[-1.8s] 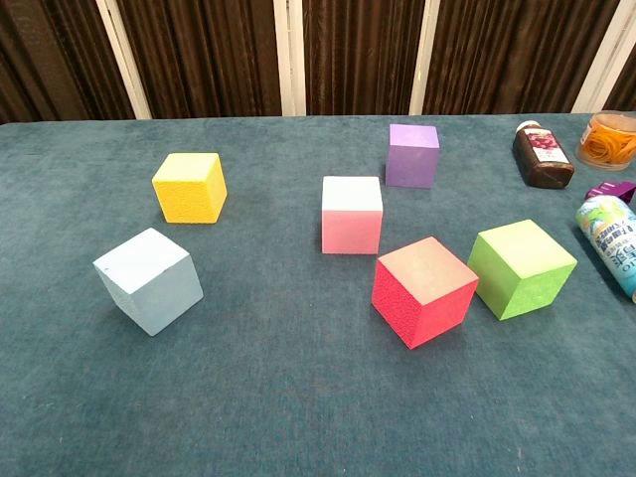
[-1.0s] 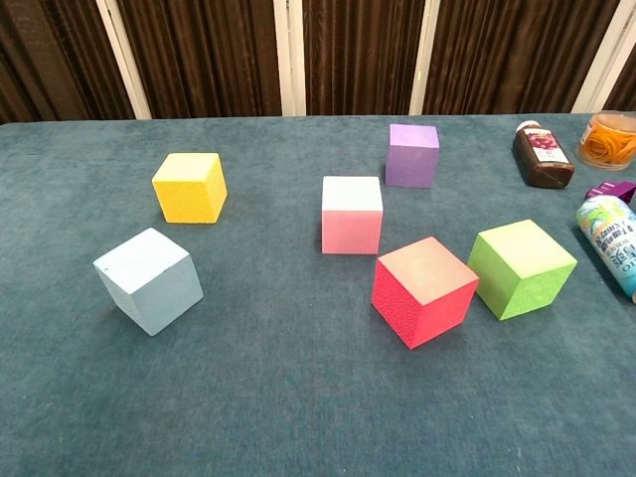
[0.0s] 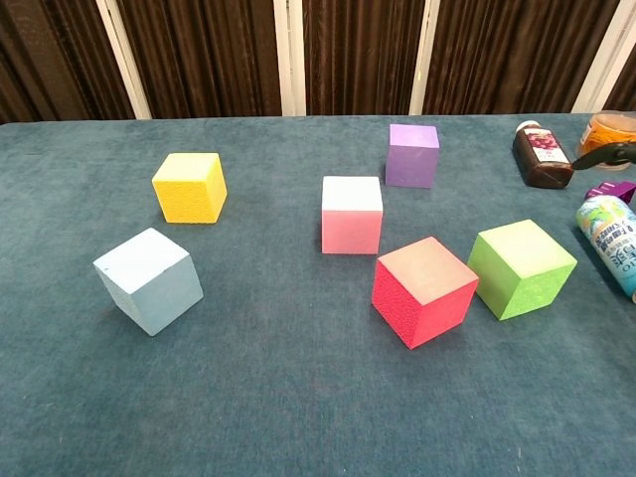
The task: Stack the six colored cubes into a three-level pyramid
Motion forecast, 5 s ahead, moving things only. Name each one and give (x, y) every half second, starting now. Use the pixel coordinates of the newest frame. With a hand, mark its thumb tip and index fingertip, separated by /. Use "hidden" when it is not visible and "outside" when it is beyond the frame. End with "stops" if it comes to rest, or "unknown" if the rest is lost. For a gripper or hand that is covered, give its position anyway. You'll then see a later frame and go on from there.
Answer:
purple cube: (412, 155) (412, 155) (412, 155) (412, 155) (412, 155) (412, 155) (412, 156) (412, 155) (412, 154) (418, 142) (448, 129)
right robot hand: (634, 263)/(573, 166) (564, 226)/(512, 131) (490, 186)/(464, 104) (442, 162)/(439, 91) (421, 158)/(425, 95) (414, 163)/(419, 108) (416, 169)/(421, 114) (412, 168)/(417, 117) (409, 163)/(416, 120) (414, 149)/(425, 112) (446, 135)/(453, 97)

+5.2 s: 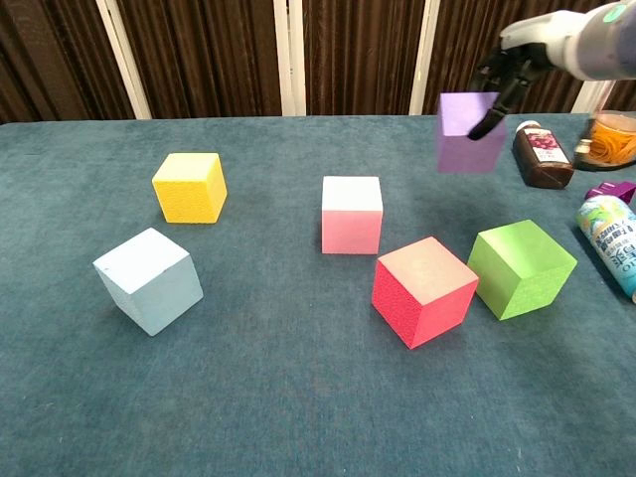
purple cube: (471, 132) (518, 172) (478, 197) (451, 205) (435, 208) (426, 212) (417, 214) (409, 215) stops
right robot hand: (471, 137)/(471, 97) (519, 173)/(511, 135) (481, 195)/(474, 161) (453, 201)/(448, 170) (437, 205)/(432, 174) (428, 209)/(423, 178) (417, 210)/(413, 179) (409, 212)/(405, 180) stops

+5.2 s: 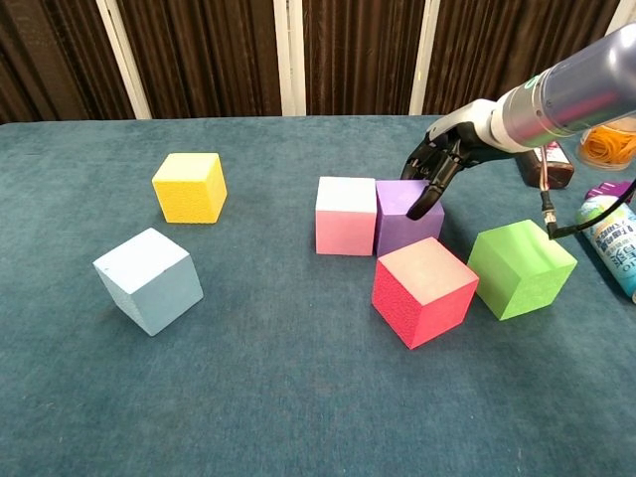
right robot hand: (409, 217)/(401, 184) (409, 213)/(401, 183) (406, 212)/(399, 181) (406, 213)/(398, 180) (408, 213)/(397, 178) (409, 212)/(395, 177) (411, 217)/(394, 176) (428, 218)/(409, 166) (472, 221)/(452, 174) (499, 239)/(480, 204) (479, 243)/(460, 210)

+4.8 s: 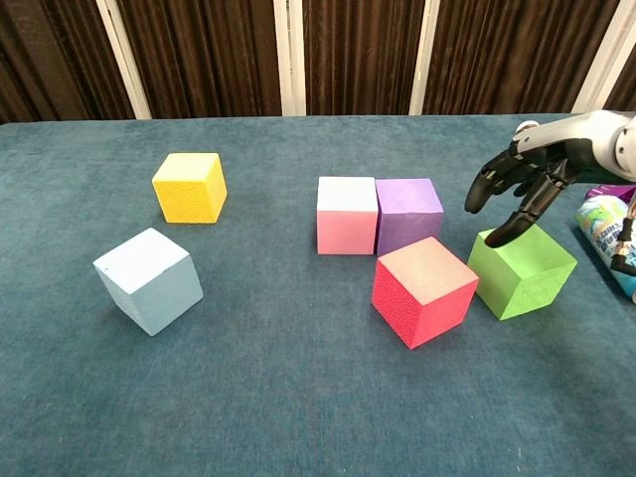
right robot hand: (487, 243)/(468, 210) (468, 243)/(447, 212) (452, 244)/(431, 213) (457, 240)/(436, 207) (522, 198)/(499, 151) (618, 125)/(614, 18) outside outside outside outside outside
left robot hand: outside outside outside outside outside outside outside (0, 154)/(30, 68) (66, 170)/(107, 98) (143, 183)/(173, 127) (177, 196)/(202, 148)

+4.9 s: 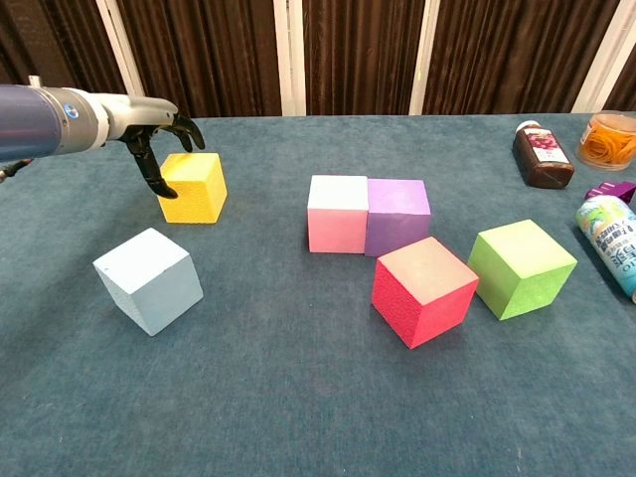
yellow cube: (191, 188) (191, 188) (193, 188) (211, 176) (229, 172) (257, 199) (266, 208) (267, 212) (274, 210) stops
left robot hand: (176, 196)/(202, 147) (182, 196)/(205, 153) (187, 193)/(206, 155) (201, 181)/(225, 142) (218, 179)/(243, 135) (249, 208)/(270, 163) (261, 218)/(278, 172) (263, 222)/(278, 175) (269, 220)/(286, 173) stops

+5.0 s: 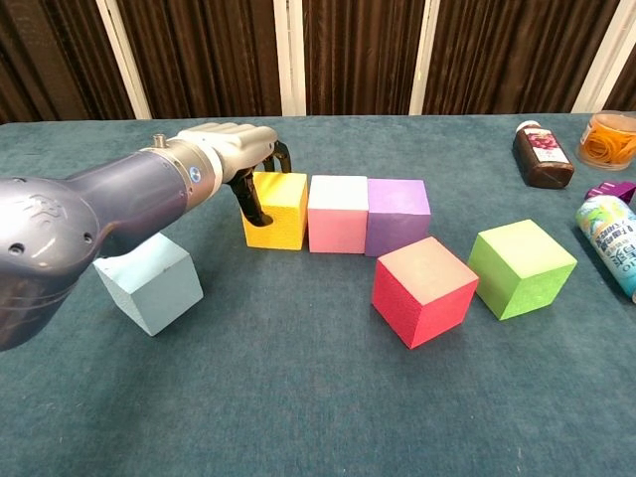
right robot hand: outside outside outside outside outside outside outside outside (593, 290)/(518, 201) (567, 286)/(497, 209) (551, 278)/(494, 216)
left robot hand: (270, 222)/(287, 175) (276, 221)/(291, 174) (278, 224)/(293, 176) (280, 231)/(299, 171) (272, 205)/(300, 125) (210, 66)/(234, 0) outside outside outside outside outside

